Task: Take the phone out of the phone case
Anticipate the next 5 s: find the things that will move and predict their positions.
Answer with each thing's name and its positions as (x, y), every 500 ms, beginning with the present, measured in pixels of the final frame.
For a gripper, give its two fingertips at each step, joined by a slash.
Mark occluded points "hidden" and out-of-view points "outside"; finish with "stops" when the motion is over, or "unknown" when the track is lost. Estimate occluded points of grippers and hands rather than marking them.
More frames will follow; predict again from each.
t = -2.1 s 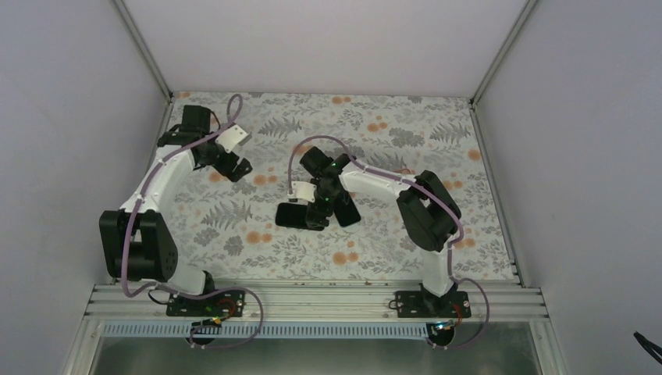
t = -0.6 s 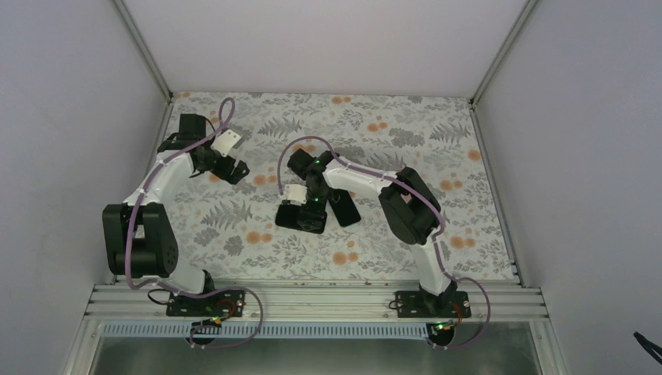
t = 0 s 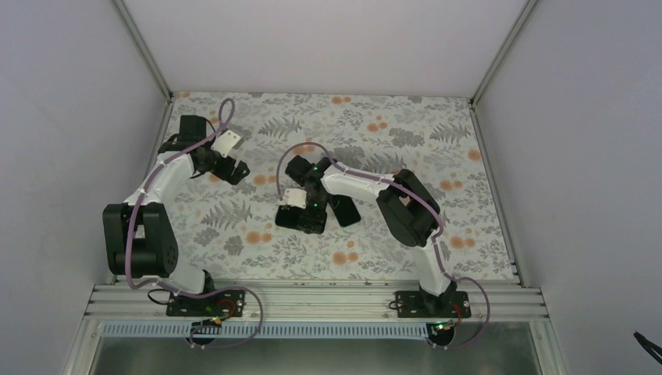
blue phone with black screen: (301, 218) (301, 219) (298, 212) (294, 205) (289, 196) (286, 193) (284, 189) (290, 187) (299, 189) (300, 189) (302, 193)
black phone case: (301, 218) (301, 219) (298, 212) (294, 205) (289, 196) (286, 193) (284, 189) (290, 187) (299, 189) (300, 189) (302, 193)
robot's left gripper: (225, 157)/(248, 172) (227, 163)/(249, 179) (236, 168)/(255, 184) (263, 197)/(273, 202) (271, 195)/(278, 196) (276, 191)/(277, 190) (276, 191)/(276, 191) (280, 178)/(281, 180) (289, 184)/(290, 186) (292, 186)/(292, 188) (294, 190)/(294, 192)
robot's right gripper: (307, 233)/(314, 206) (308, 233)/(312, 208) (308, 231)/(312, 208) (303, 218)/(308, 195) (294, 205)/(299, 181) (293, 205)/(299, 181) (292, 208)/(300, 178) (324, 188)/(331, 161) (327, 193)/(331, 168) (329, 198)/(333, 175) (336, 188)/(342, 166)

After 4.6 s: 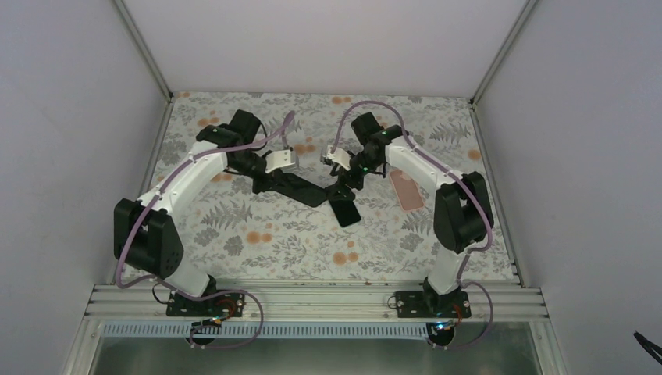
blue phone with black screen: (300, 189) (303, 194) (303, 196) (305, 196) (305, 196) (305, 196) (308, 199) (312, 205) stops
black phone case: (300, 189) (303, 194) (303, 196) (305, 196) (305, 196) (305, 196) (308, 199) (312, 205) stops
robot's left gripper: (292, 186)/(292, 188) (296, 192)/(296, 194) (295, 193)/(295, 196) (298, 193)/(298, 196) (299, 194)/(299, 197) (298, 194)/(298, 197) (299, 193)/(299, 196) (306, 203)/(306, 206) (307, 199)/(307, 201) stops
robot's right gripper: (329, 198)/(333, 174) (336, 187)/(342, 164) (345, 204)/(349, 181) (340, 207)/(343, 183) (337, 208)/(340, 184) (335, 207)/(339, 184) (335, 197)/(342, 173) (331, 182)/(341, 156) (351, 210)/(358, 181) (347, 213)/(353, 185) (345, 211)/(351, 184)

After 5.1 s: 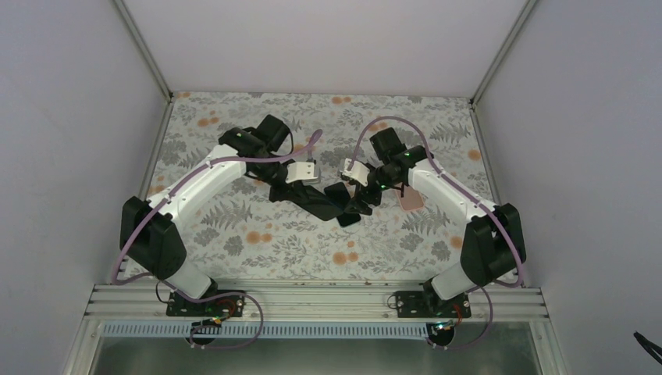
blue phone with black screen: (317, 202) (314, 200) (311, 201) (312, 205) (312, 205) (314, 193) (316, 163) (321, 131) (328, 106) (333, 101) (334, 99)
black phone case: (317, 202) (314, 200) (311, 201) (312, 205) (312, 205) (314, 193) (316, 163) (321, 131) (328, 106) (333, 101) (334, 99)
robot's left gripper: (307, 198)/(307, 200) (306, 196)/(306, 199) (305, 198)/(305, 200) (305, 203)/(305, 206) (303, 206)/(303, 208) (309, 173)/(311, 188) (292, 112)/(307, 146) (299, 108)/(319, 140) (315, 113)/(334, 143) (316, 111)/(336, 138) (319, 105)/(340, 131)
robot's right gripper: (345, 211)/(351, 184) (342, 205)/(350, 179) (340, 205)/(348, 179) (329, 213)/(333, 186) (323, 218)/(320, 199) (323, 203)/(323, 202) (332, 182)/(332, 181) (330, 125)/(331, 125) (336, 118)/(337, 118) (342, 113)/(343, 113) (342, 112)/(343, 112)

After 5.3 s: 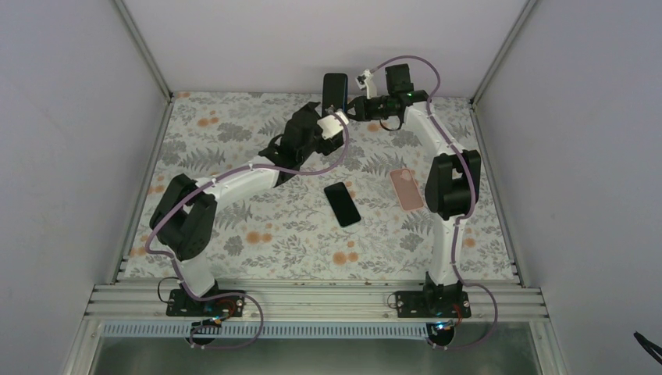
blue phone with black screen: (334, 99) (333, 99) (333, 98) (332, 99) (331, 99) (332, 98) (336, 92) (338, 93) (340, 96) (330, 97) (291, 101)
black phone case: (334, 99) (333, 99) (333, 98) (332, 99) (331, 99) (332, 98) (337, 93) (340, 95) (342, 98) (359, 106) (392, 128)
robot's left gripper: (320, 104)/(341, 130) (324, 102)/(345, 128) (323, 104)/(344, 130) (319, 102)/(340, 127) (319, 99)/(340, 124) (319, 100)/(339, 122) (322, 104)/(333, 116) (324, 108)/(331, 116) (329, 107)/(330, 109) (330, 114)/(331, 116) (289, 107)/(290, 109)
robot's right gripper: (342, 112)/(343, 112) (341, 112)/(342, 112) (341, 112)/(342, 112) (340, 113)/(341, 113) (337, 114)/(338, 114) (337, 112)/(338, 112) (337, 111)/(338, 111) (334, 114)/(335, 115) (337, 111)/(338, 111) (348, 119)/(349, 119) (397, 134)/(398, 134)

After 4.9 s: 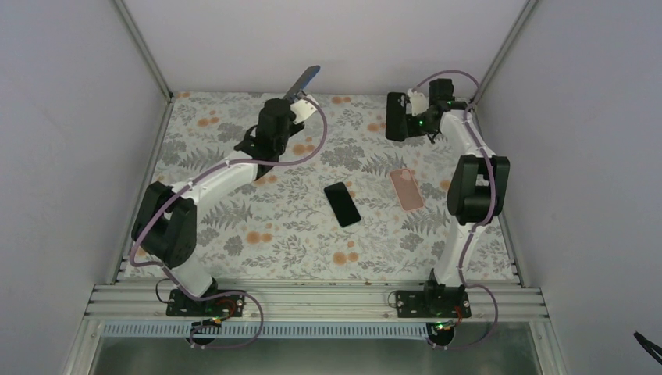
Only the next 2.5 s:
blue phone with black screen: (300, 86) (265, 143) (263, 180) (276, 196) stops
black phone case: (395, 116) (382, 159) (379, 191) (377, 201) stops
robot's left gripper: (290, 99)/(291, 100) (260, 149)/(260, 150) (256, 184)/(257, 186) (271, 205)/(272, 222) (284, 215)/(282, 247) (286, 155)/(295, 190)
robot's right gripper: (401, 130)/(402, 129) (391, 171)/(392, 171) (389, 203)/(390, 202) (385, 212)/(390, 211) (385, 209)/(403, 201) (385, 182)/(404, 167)

